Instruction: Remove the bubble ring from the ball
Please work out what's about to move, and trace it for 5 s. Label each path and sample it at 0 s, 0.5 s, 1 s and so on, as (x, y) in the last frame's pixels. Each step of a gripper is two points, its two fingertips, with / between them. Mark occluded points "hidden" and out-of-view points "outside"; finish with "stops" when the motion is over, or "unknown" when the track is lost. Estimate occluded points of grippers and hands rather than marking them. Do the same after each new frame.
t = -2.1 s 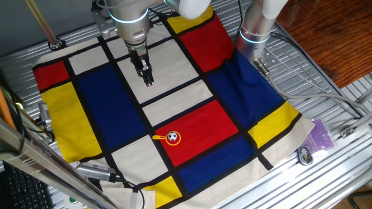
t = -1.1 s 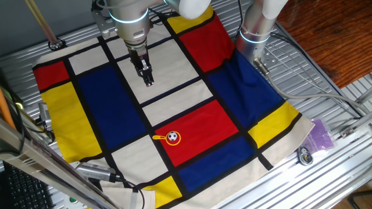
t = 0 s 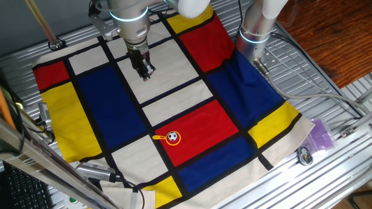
gripper: (146, 79)/(142, 75) (145, 88)/(145, 88) (146, 89)/(146, 89) (143, 88)/(143, 88) (143, 88)/(143, 88) (143, 88)/(143, 88) (145, 96)/(145, 96) (154, 119)/(153, 118) (166, 130)/(159, 126) (173, 137)/(161, 129) (175, 138)/(163, 130)

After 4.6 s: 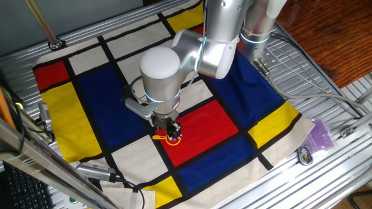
gripper: (173, 137)/(161, 129) (175, 138)/(163, 131) (174, 138)/(163, 130) (174, 137)/(162, 130) (174, 138)/(163, 130) (177, 142)/(165, 134) (178, 141)/(166, 133) (177, 141)/(167, 134) (173, 135)/(167, 131) (169, 125)/(163, 121) (173, 114)/(166, 111)

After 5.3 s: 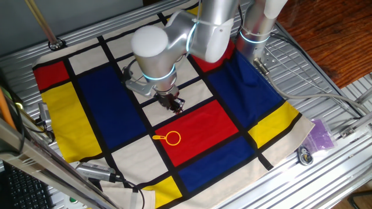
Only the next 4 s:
gripper: (177, 111)/(170, 108) (179, 111)/(173, 108) (179, 112)/(173, 109) (178, 113)/(170, 109) (179, 117)/(172, 112) (184, 122)/(184, 122) (190, 126)/(190, 126) stops

